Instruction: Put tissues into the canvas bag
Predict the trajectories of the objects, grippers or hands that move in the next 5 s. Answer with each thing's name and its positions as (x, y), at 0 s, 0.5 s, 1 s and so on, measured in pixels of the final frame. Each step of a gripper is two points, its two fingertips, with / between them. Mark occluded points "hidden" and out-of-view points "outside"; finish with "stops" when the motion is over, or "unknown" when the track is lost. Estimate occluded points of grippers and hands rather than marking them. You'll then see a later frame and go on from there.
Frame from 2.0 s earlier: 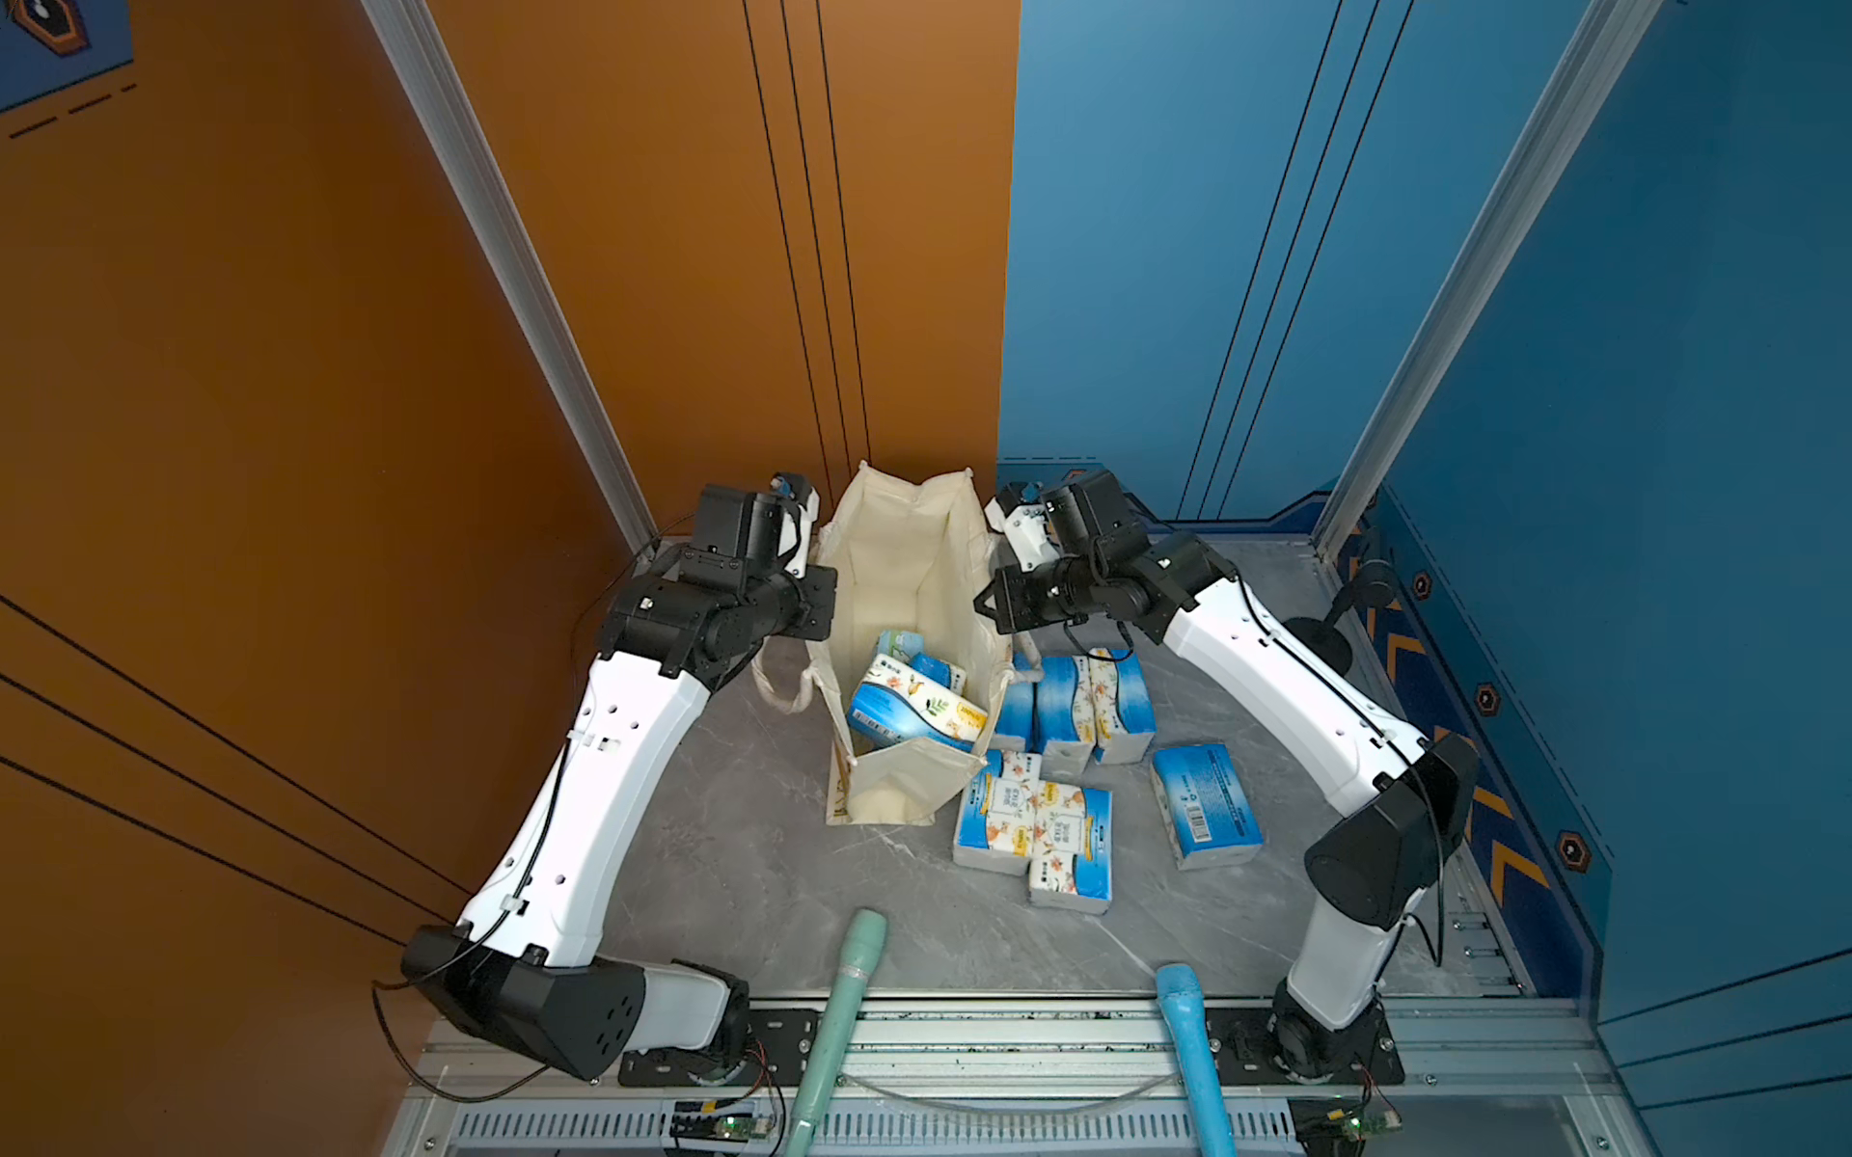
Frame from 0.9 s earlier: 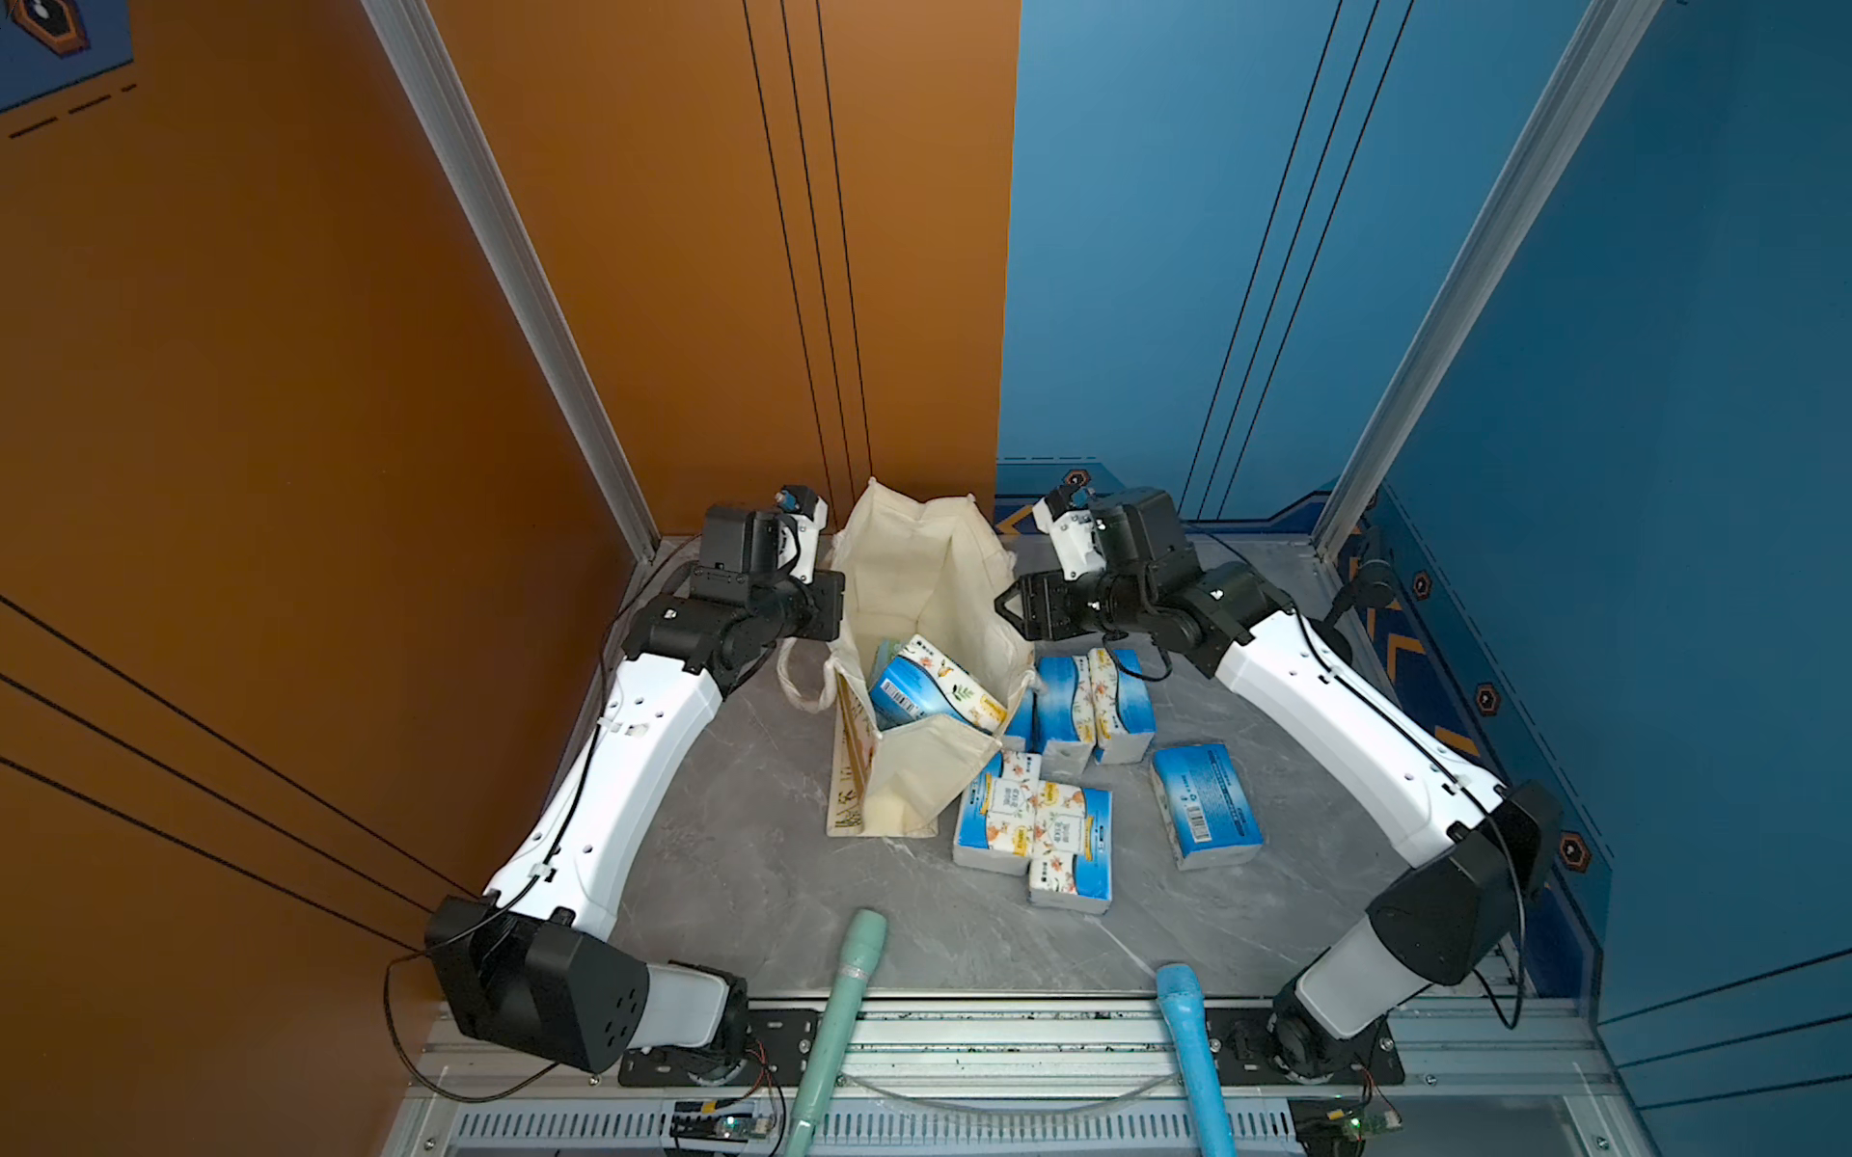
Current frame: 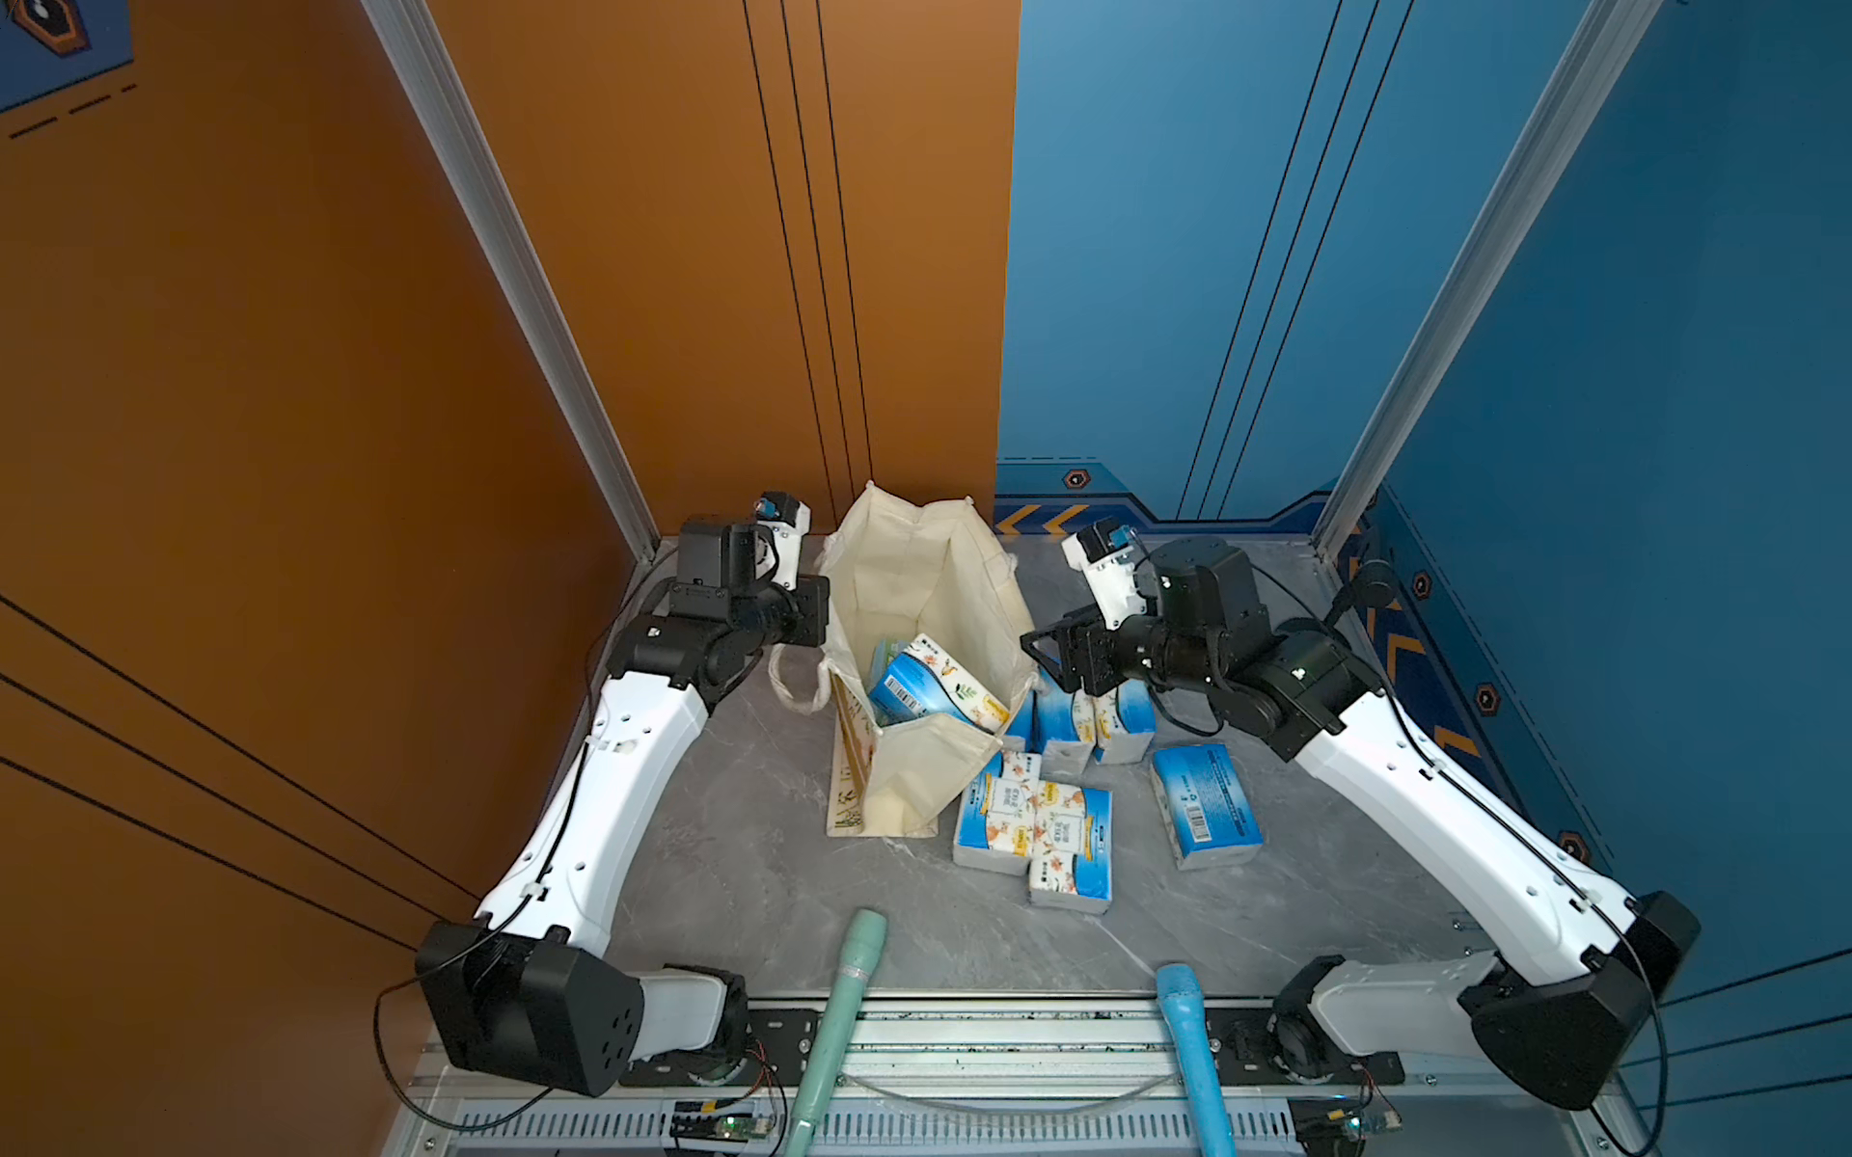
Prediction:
blue and white tissue pack: (937, 688) (937, 688) (940, 691) (934, 685) (912, 653) (897, 578) (894, 604) (906, 628) stops
right gripper: (1022, 645)/(1050, 631) (940, 686)/(969, 659) (915, 706)/(952, 671) (908, 689)/(946, 659) (893, 649)/(930, 621) (883, 593)/(920, 570) (871, 619)/(912, 599) (958, 544)/(955, 512) (1076, 631)/(1088, 603) (1098, 694)/(1136, 683) (1093, 703)/(1144, 694)

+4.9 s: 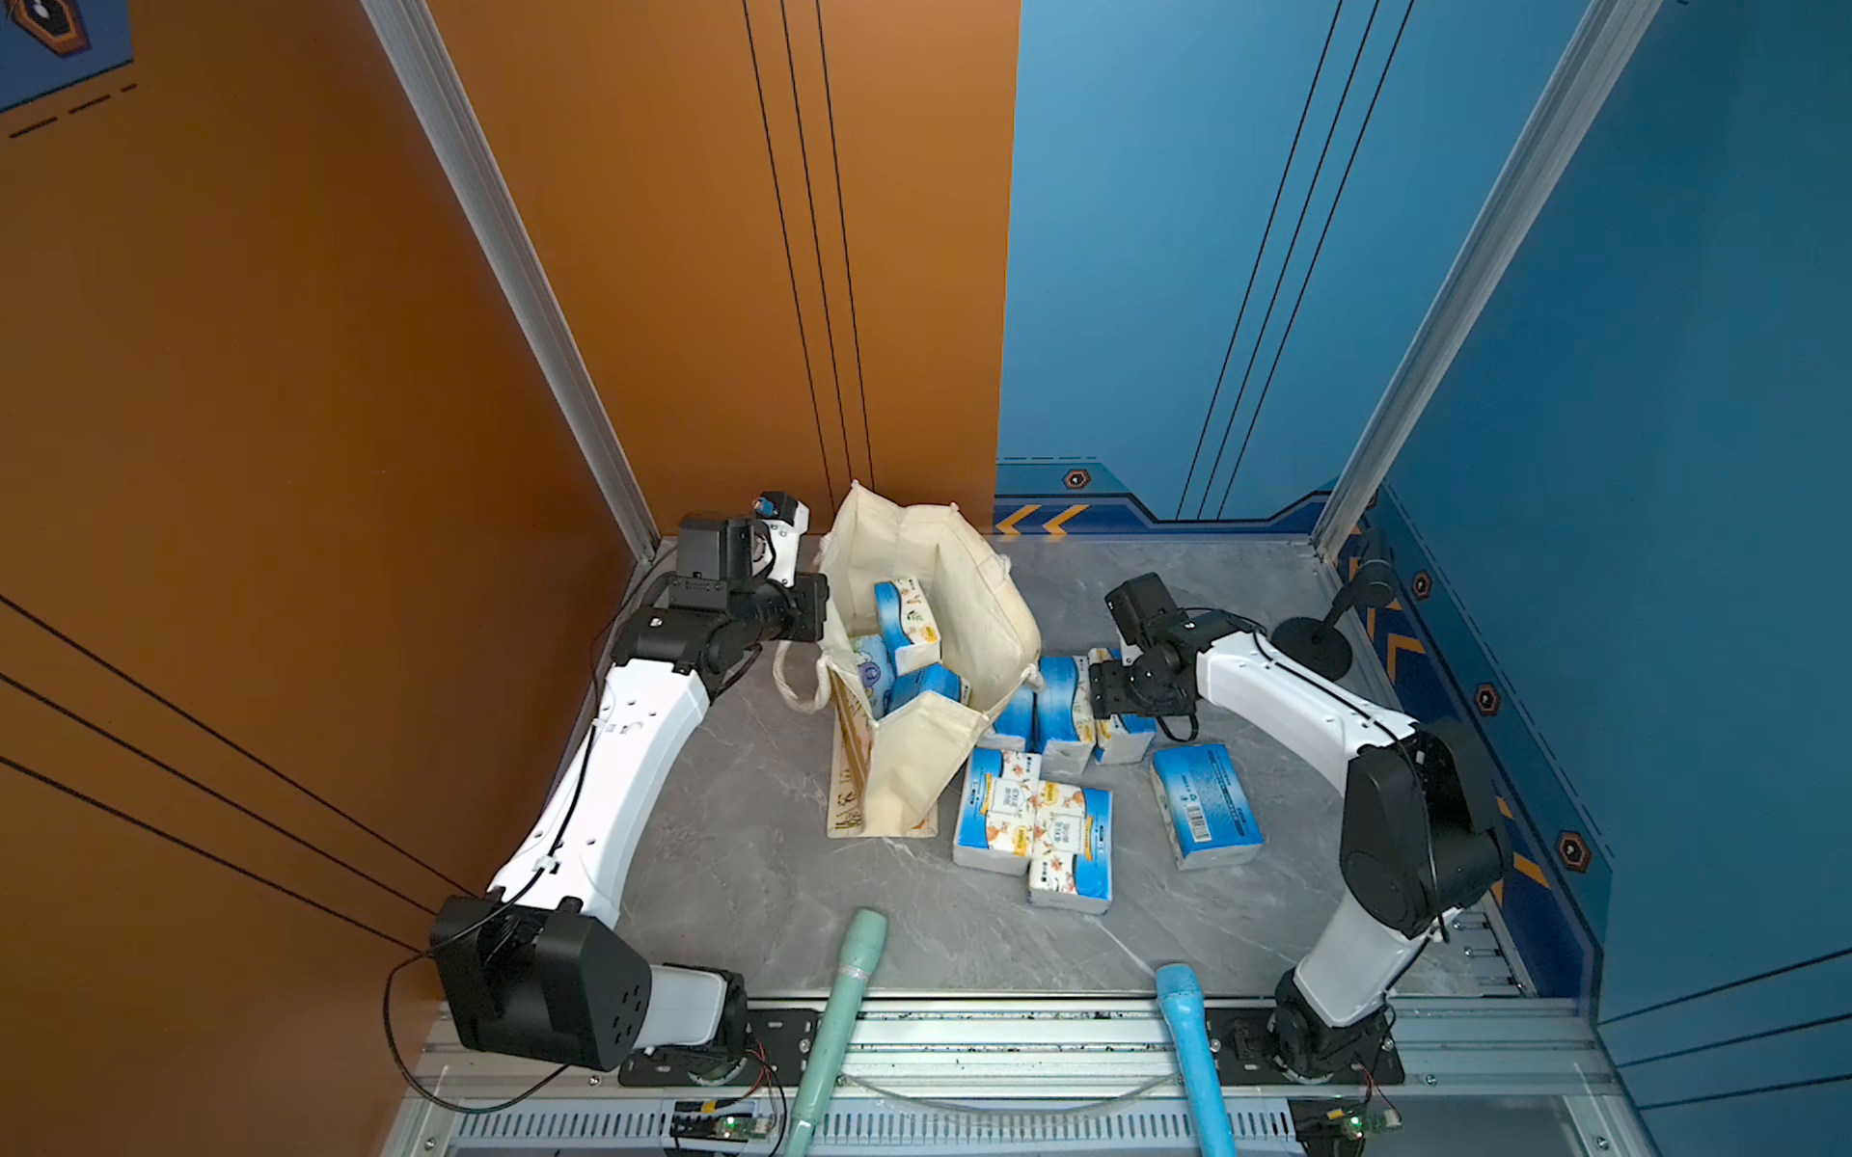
blue and white tissue pack: (1117, 703) (1122, 701) (1114, 654) (1066, 558) (900, 581) (884, 607) (877, 616) (881, 625) stops
right gripper: (1091, 703)/(1143, 694) (1100, 701)/(1147, 694) (1096, 666)/(1141, 659) (1055, 595)/(1103, 582) (897, 607)/(937, 587) (881, 627)/(922, 607) (868, 633)/(915, 615) (864, 627)/(905, 604) (988, 601)/(1010, 575) (1146, 722)/(1152, 686) (1196, 785)/(1203, 743)

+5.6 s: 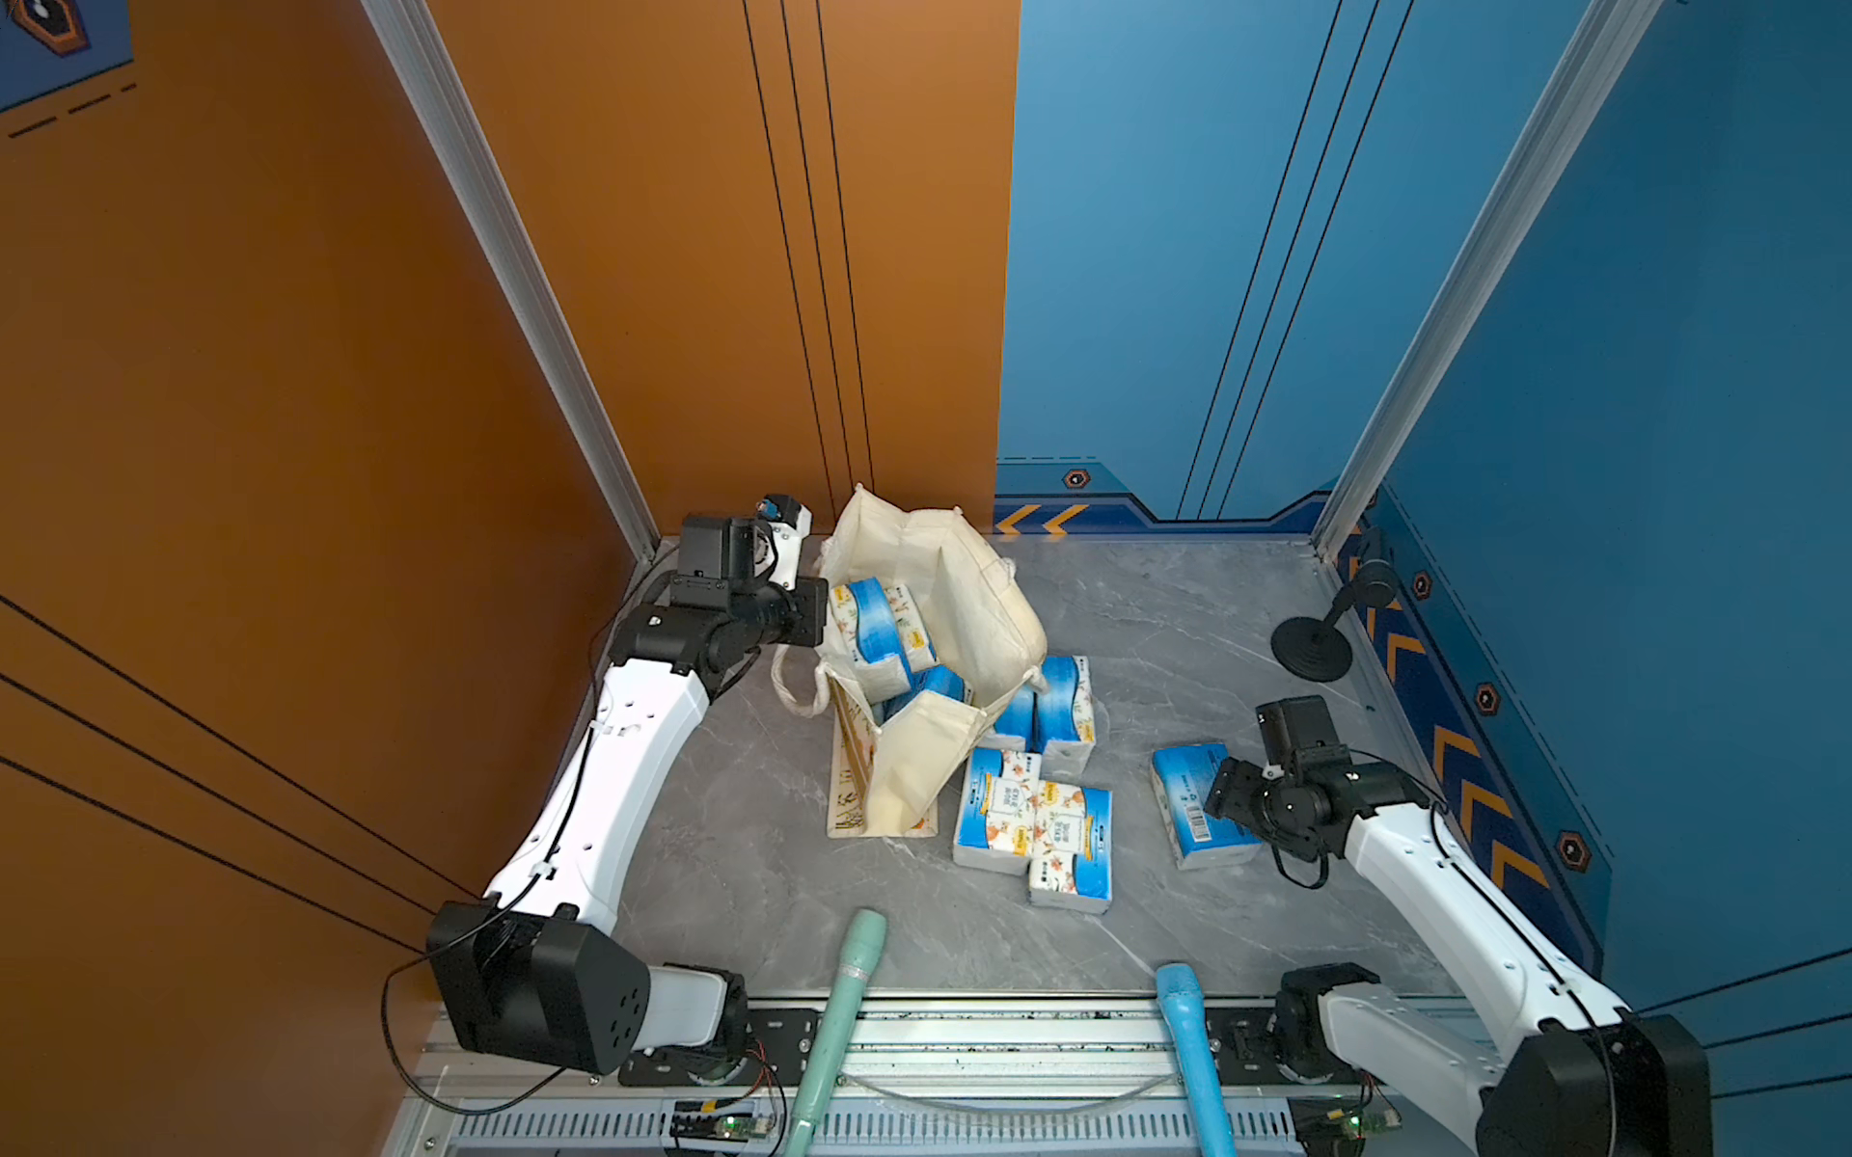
blue and white tissue pack: (1204, 801) (1186, 795) (1169, 790) (1157, 790) (1134, 781) (1111, 778) (1102, 776) (1101, 775) (1102, 775) (1101, 774) (1111, 739)
blue and white tissue pack: (998, 810) (998, 810) (998, 810) (998, 810) (987, 807) (969, 810) stops
right gripper: (1213, 810)/(1224, 767) (1202, 801)/(1201, 762) (1192, 793)/(1178, 758) (1178, 801)/(1157, 769) (1146, 787)/(1129, 755) (1105, 790)/(1094, 758) (1060, 775)/(1084, 753) (1060, 761)/(1089, 739) (1080, 768)/(1115, 749) (1070, 782)/(1124, 771) (1092, 750)/(1136, 740)

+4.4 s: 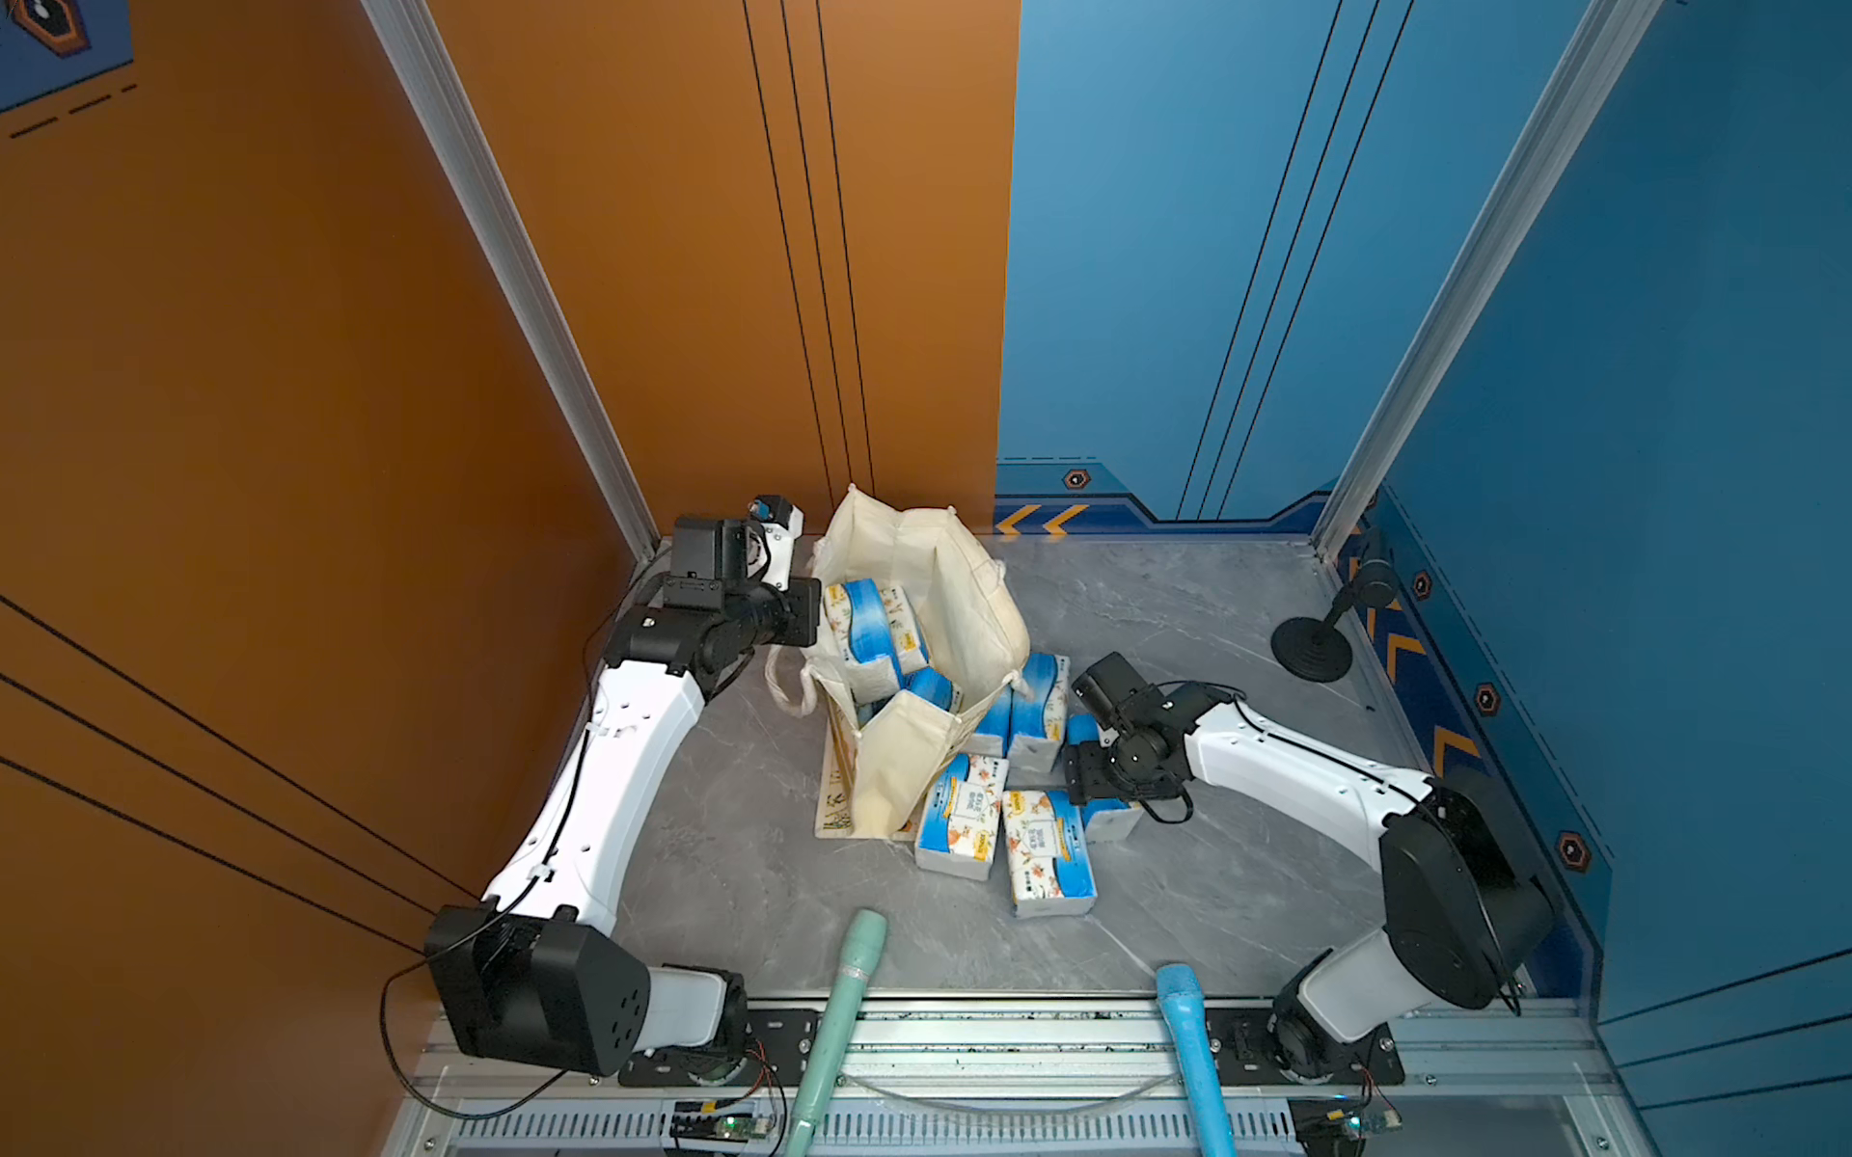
cream canvas bag: (909, 662) (909, 662) (909, 662) (909, 662) (909, 662) (909, 662) (909, 662) (909, 662) (909, 662) (877, 671) (863, 667)
blue and white tissue pack: (1100, 775) (1108, 769) (1120, 619) (917, 573) (888, 610) (891, 605) (906, 608) (908, 610) (909, 610) (893, 617) (895, 616)
right gripper: (1065, 784)/(1123, 772) (1088, 775)/(1131, 767) (1108, 648)/(1155, 636) (917, 602)/(958, 581) (897, 622)/(935, 599) (880, 622)/(917, 599) (893, 621)/(938, 598) (972, 618)/(998, 597) (1001, 627)/(1018, 610) (952, 644)/(962, 636) (948, 637)/(954, 634)

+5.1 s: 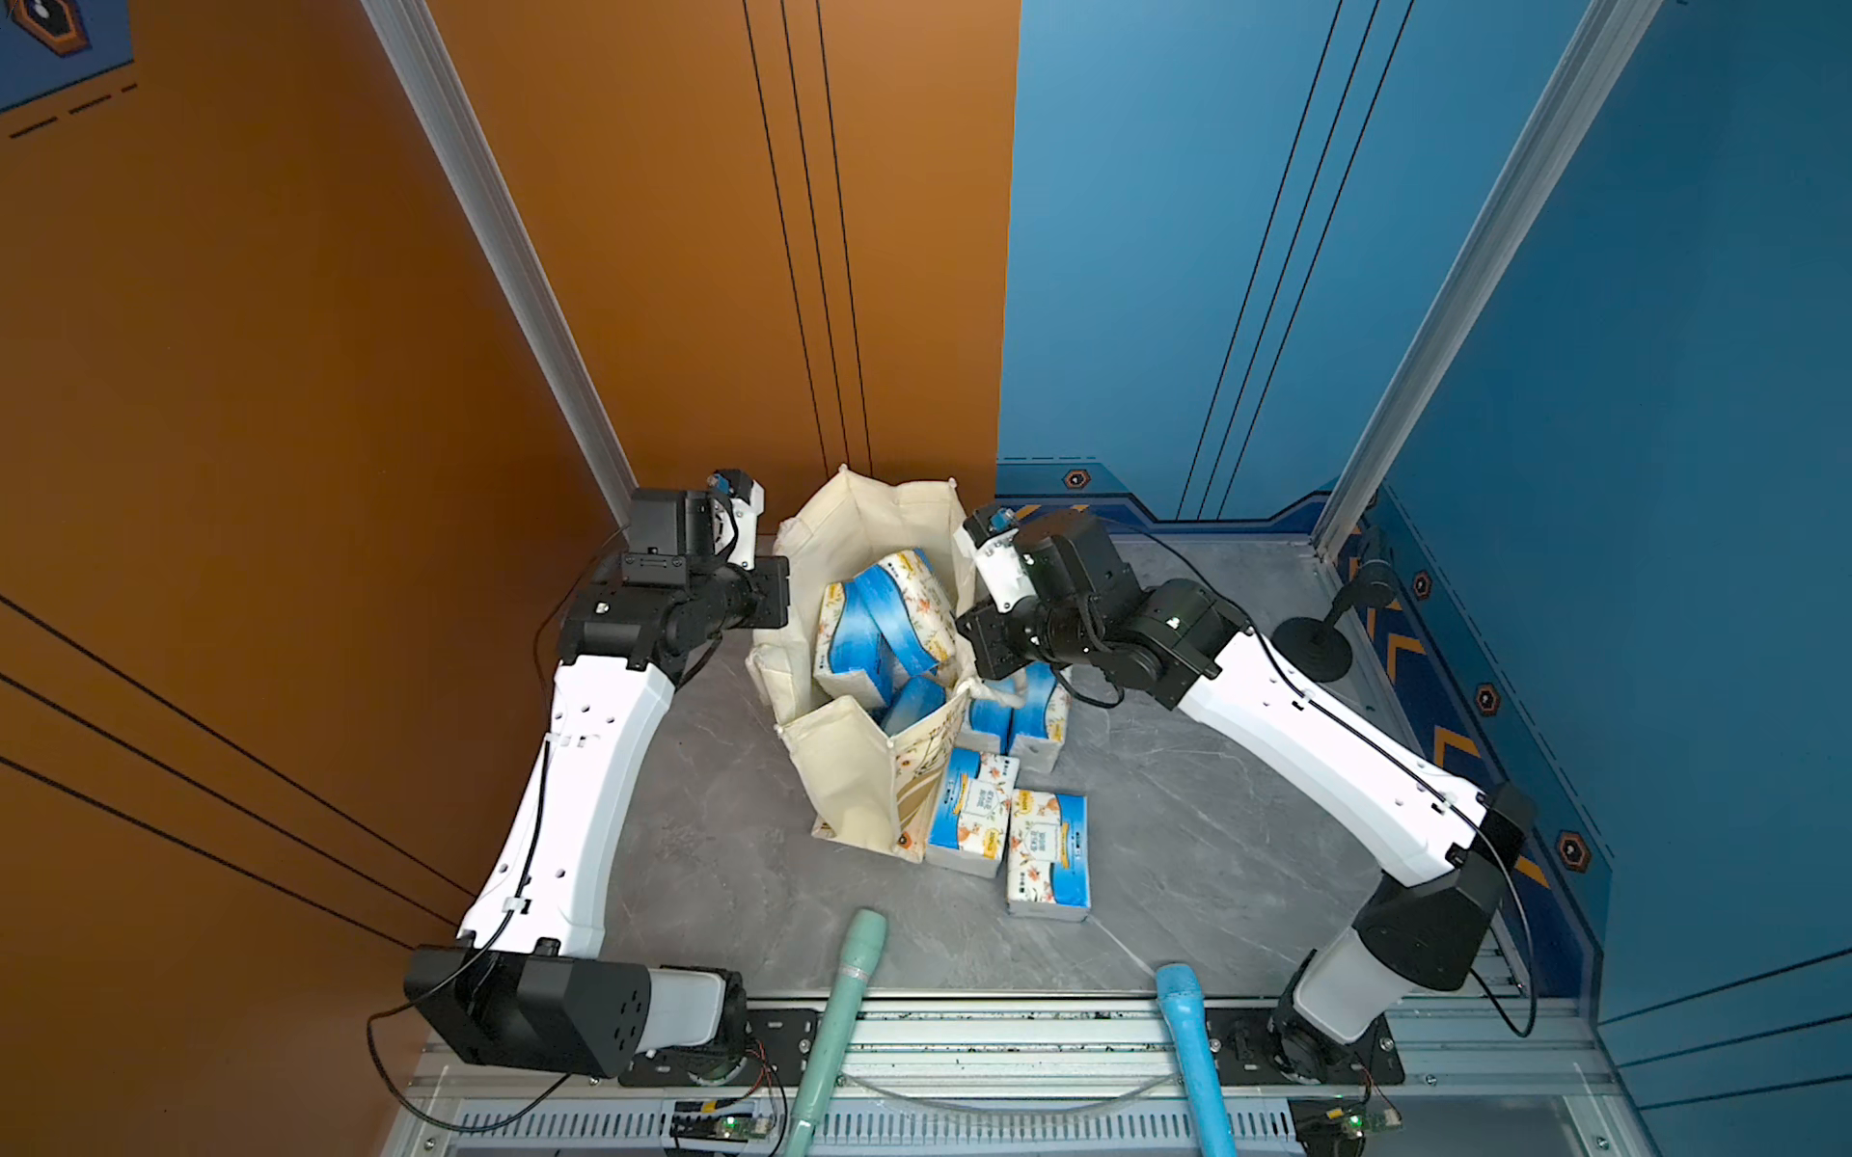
blue and white tissue pack: (1047, 853) (1053, 853) (1053, 853) (1053, 853) (1053, 853) (1061, 850) (1077, 843) (1094, 837) stops
right gripper: (961, 631)/(967, 628) (972, 639)/(978, 636) (952, 625)/(961, 622) (1023, 688)/(1046, 667) (1044, 819)/(1068, 794) (1030, 853)/(1065, 834) (1043, 846)/(1091, 836) (1055, 840)/(1117, 838) stops

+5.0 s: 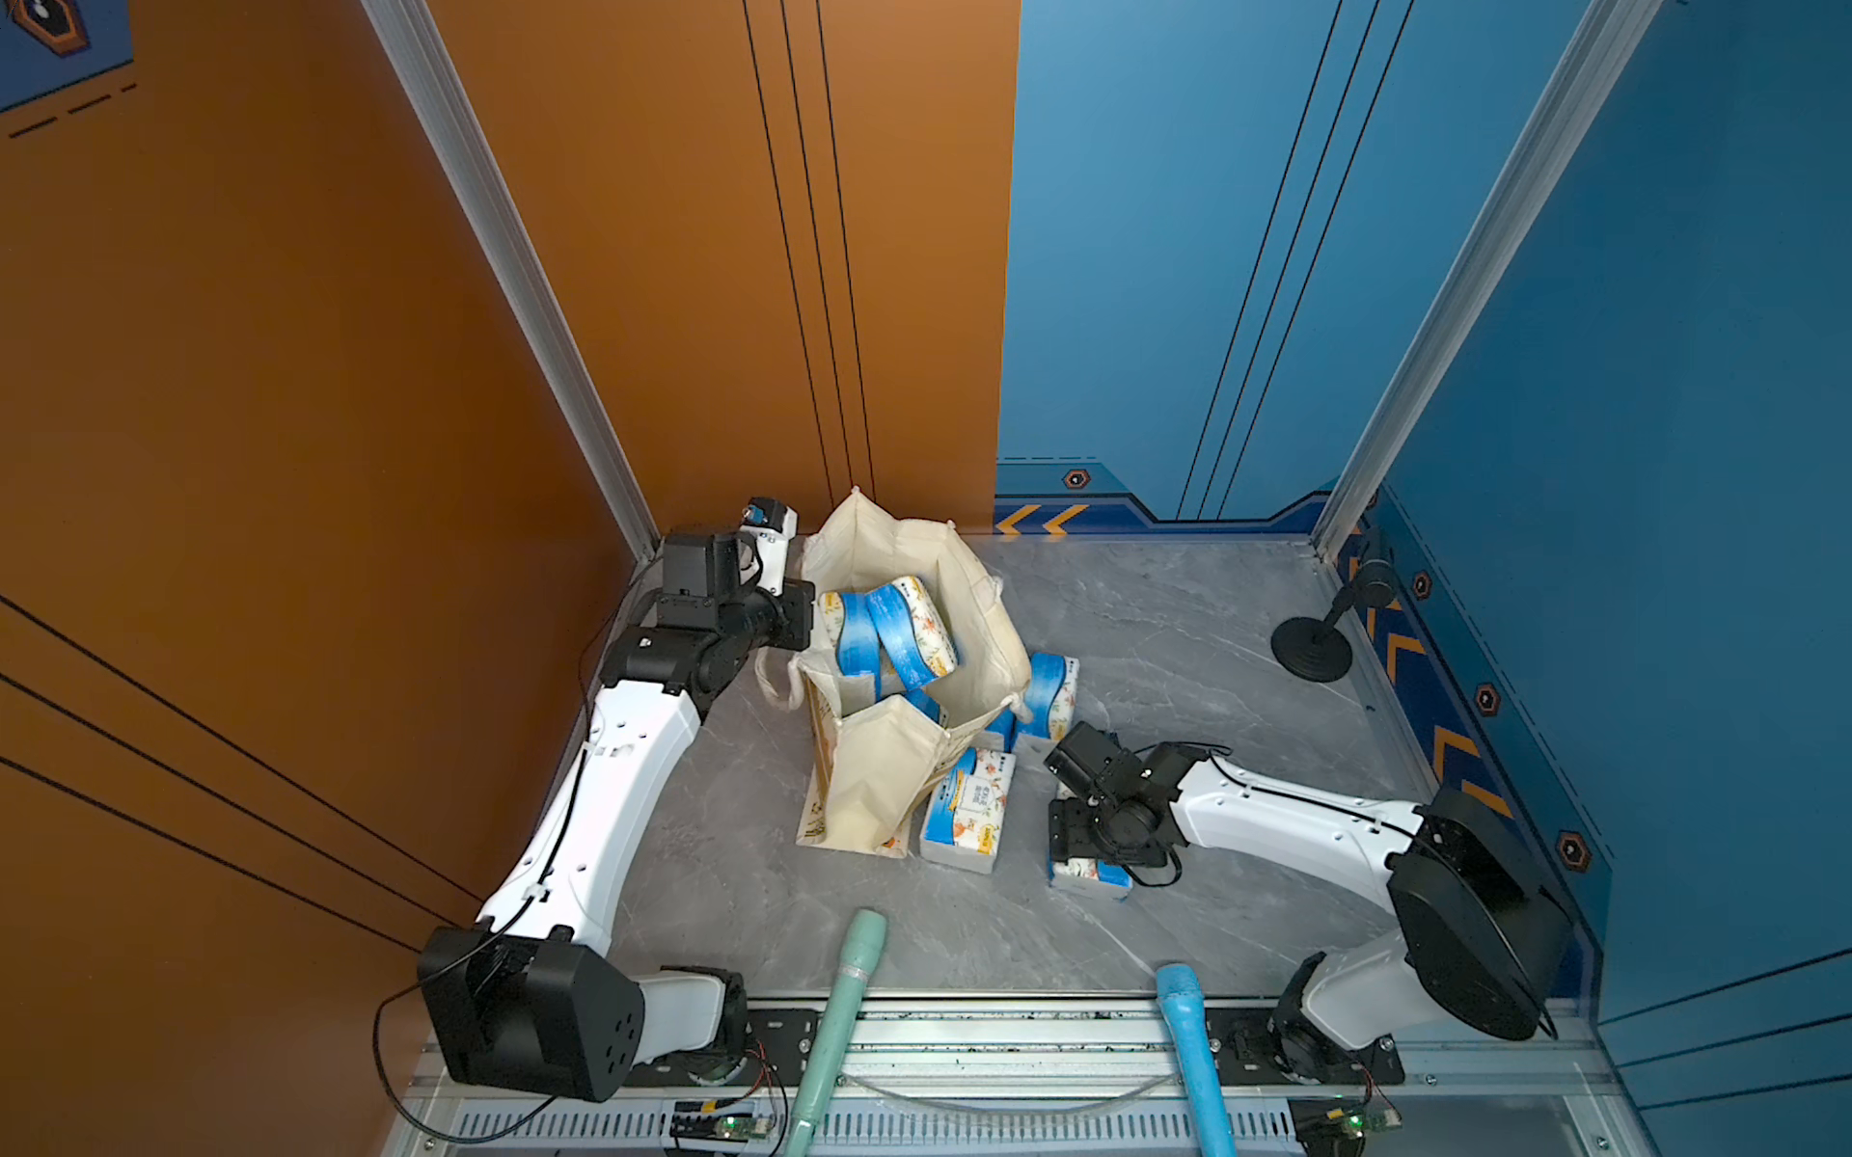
blue and white tissue pack: (1094, 833) (1113, 714) (1077, 616) (871, 612) (874, 658) (893, 678) (915, 683) (937, 688) stops
right gripper: (1053, 836)/(1126, 839) (1081, 731)/(1145, 731) (1055, 644)/(1111, 637) (865, 637)/(913, 614) (859, 679)/(906, 654) (868, 693)/(915, 662) (971, 673)/(1004, 645) (1074, 654)/(1094, 628) (1030, 697)/(1077, 688) stops

